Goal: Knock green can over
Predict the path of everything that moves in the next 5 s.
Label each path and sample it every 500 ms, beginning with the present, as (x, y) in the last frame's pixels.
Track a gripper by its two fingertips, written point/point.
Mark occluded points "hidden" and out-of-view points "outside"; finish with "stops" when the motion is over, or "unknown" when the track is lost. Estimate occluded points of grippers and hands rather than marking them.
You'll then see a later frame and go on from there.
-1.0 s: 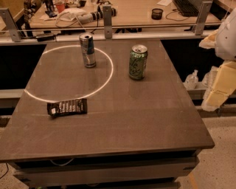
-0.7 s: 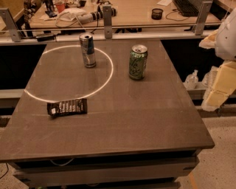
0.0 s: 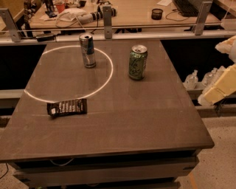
robot gripper: (200, 102)/(216, 47) (192, 99)/(216, 52) (180, 94)/(205, 50) (176, 93)/(201, 53) (172, 93)/(196, 56) (163, 88)/(188, 56) (155, 83)/(181, 55) (146, 79)/(172, 53) (139, 76)/(162, 51) (134, 75)/(154, 51) (131, 70)/(149, 52)

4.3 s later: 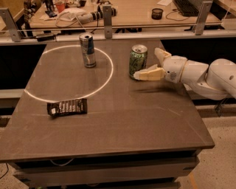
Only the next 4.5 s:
green soda can: (138, 62) (138, 62) (138, 62) (138, 58) (138, 47) (144, 40) (152, 44) (155, 55) (155, 64) (151, 73)
robot gripper: (135, 76)/(156, 51) (132, 71)/(151, 52) (130, 67)/(145, 53) (128, 61)/(142, 49) (128, 52)/(140, 37) (135, 47)/(143, 28) (144, 52)/(149, 32) (151, 65)/(151, 44) (152, 75)/(150, 54) (150, 84)/(145, 63)

